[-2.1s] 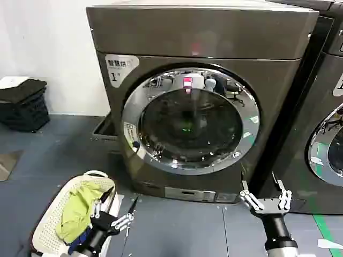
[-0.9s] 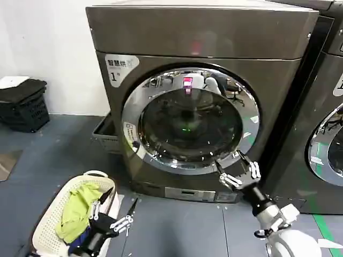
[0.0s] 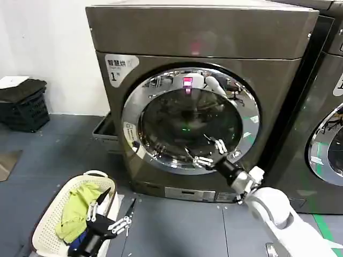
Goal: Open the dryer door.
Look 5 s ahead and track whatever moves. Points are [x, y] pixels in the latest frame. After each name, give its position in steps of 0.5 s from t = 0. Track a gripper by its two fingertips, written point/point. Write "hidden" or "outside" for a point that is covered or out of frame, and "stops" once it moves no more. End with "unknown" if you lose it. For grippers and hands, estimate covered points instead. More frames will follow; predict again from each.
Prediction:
round chrome and glass dryer door: [191, 122] [191, 122] [191, 122] [191, 122] [191, 122] [191, 122] [191, 122] [191, 122] [190, 125] [188, 131] [187, 139]
left gripper: [111, 187]/[136, 198] [109, 187]/[135, 198] [109, 188]/[134, 198] [108, 188]/[134, 198] [108, 187]/[134, 197] [108, 186]/[134, 197] [107, 186]/[133, 197] [107, 186]/[132, 197] [104, 185]/[130, 195] [99, 183]/[125, 194] [87, 176]/[112, 188]
right gripper: [185, 147]/[204, 134] [173, 142]/[189, 129] [162, 143]/[179, 128] [152, 144]/[170, 128] [144, 141]/[162, 127] [133, 141]/[151, 127] [127, 143]/[144, 129] [123, 147]/[139, 132] [122, 160]/[137, 141] [125, 178]/[136, 155] [134, 203]/[139, 171]

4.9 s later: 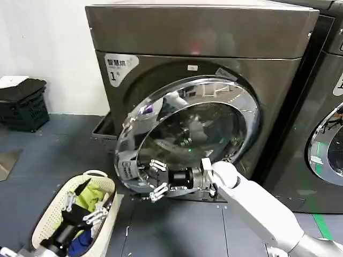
round chrome and glass dryer door: [187, 137] [188, 148] [196, 158] [204, 167] [210, 175] [211, 176] [224, 179] [262, 185] [290, 182] [308, 177] [309, 167]
left gripper: [91, 178]/[116, 191] [75, 166]/[99, 178] [95, 164]/[116, 180] [115, 163]/[133, 182] [138, 163]/[153, 185] [171, 168]/[180, 197] [197, 168]/[202, 205] [222, 165]/[233, 195] [247, 164]/[257, 194] [268, 162]/[278, 191] [280, 158]/[292, 185]
right gripper: [131, 199]/[137, 167] [145, 220]/[146, 186] [173, 228]/[173, 191] [202, 235]/[200, 196] [233, 235]/[232, 197] [276, 214]/[286, 186] [324, 221]/[334, 194] outside outside outside outside

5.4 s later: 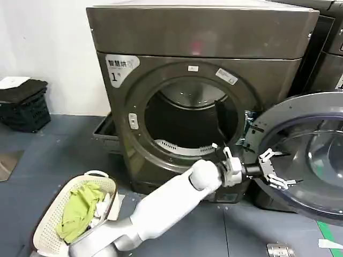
left gripper: [290, 154]/[303, 180] [289, 159]/[301, 186] [271, 165]/[283, 193] [237, 169]/[249, 197] [183, 174]/[196, 200] [124, 176]/[136, 199] [94, 165]/[95, 189] [74, 178]/[61, 197] [75, 182]/[60, 199] [76, 186]/[60, 200] [77, 190]/[60, 202]

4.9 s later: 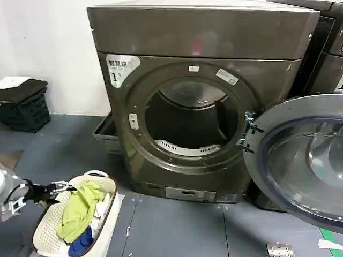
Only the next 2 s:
left gripper: [77, 190]/[60, 202] [78, 191]/[60, 203] [78, 192]/[61, 204] [83, 191]/[66, 204] [86, 189]/[70, 201]

